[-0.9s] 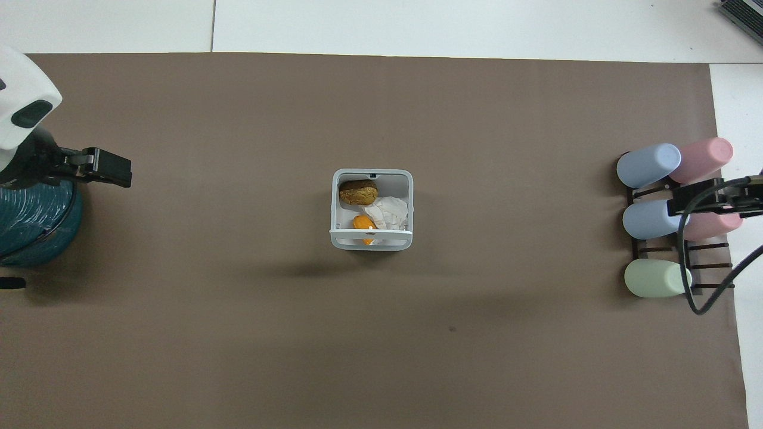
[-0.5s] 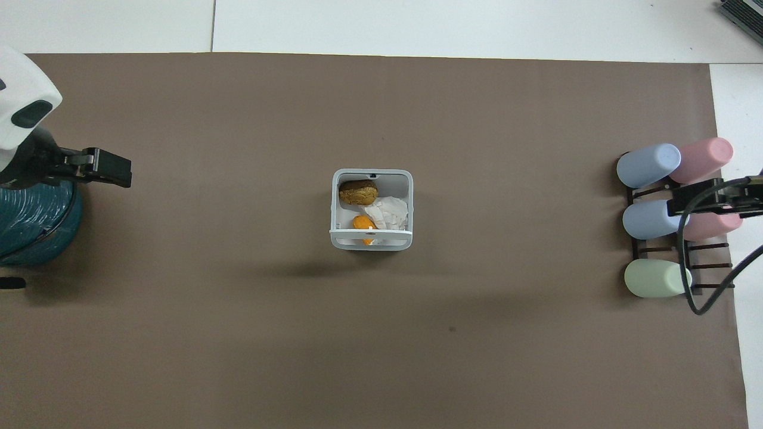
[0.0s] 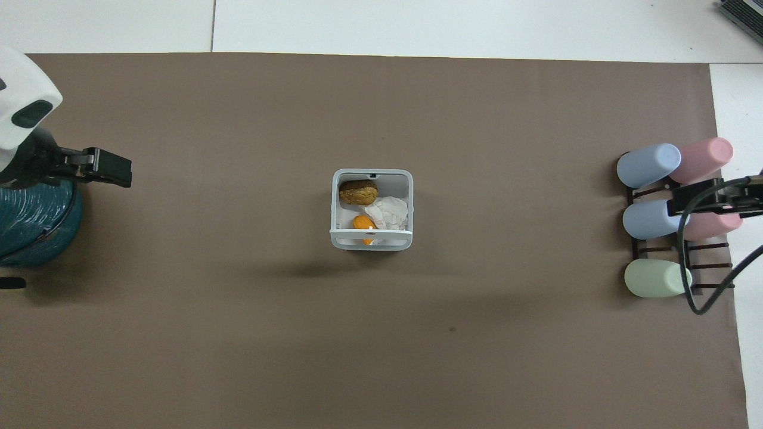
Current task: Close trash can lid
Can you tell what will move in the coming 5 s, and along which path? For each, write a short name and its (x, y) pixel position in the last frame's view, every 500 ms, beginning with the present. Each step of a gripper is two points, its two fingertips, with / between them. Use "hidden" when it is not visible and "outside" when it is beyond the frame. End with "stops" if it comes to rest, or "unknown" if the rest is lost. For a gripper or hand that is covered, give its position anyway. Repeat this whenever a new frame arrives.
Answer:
white trash can lid: (372, 237) (372, 237) (372, 237) (372, 237) (372, 237) (372, 235) (372, 226) (372, 215) (372, 212) stops
robot's left gripper: (119, 175)/(52, 175) (129, 182)/(62, 181) (221, 192)/(163, 202) (277, 217)/(274, 219) (321, 238)/(321, 238) (349, 237)/(349, 237) (363, 208)/(363, 208) (360, 183)/(360, 183) (352, 170)/(351, 170) (356, 174)/(356, 174) (366, 175)/(366, 176)

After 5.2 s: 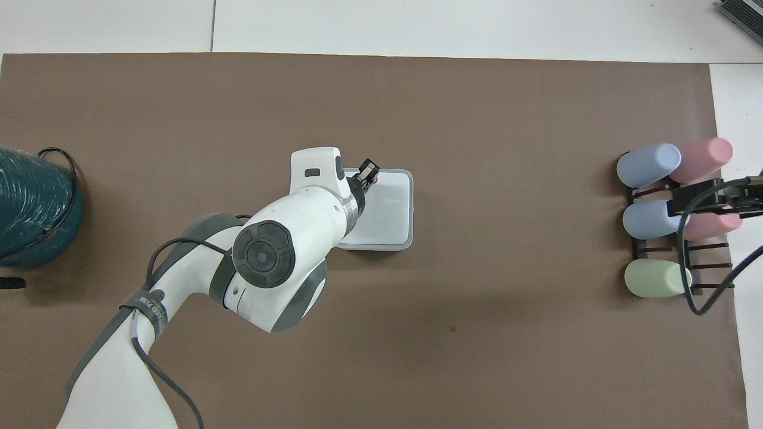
robot's left gripper: (366, 175)/(366, 175) (368, 174)/(368, 174) (369, 174)/(369, 174) (371, 171)/(371, 171) (359, 163)/(358, 163) (285, 158)/(285, 158) (152, 166)/(151, 166) (86, 193)/(86, 193) (107, 194)/(82, 196) (119, 178)/(52, 183) (111, 166)/(43, 165)

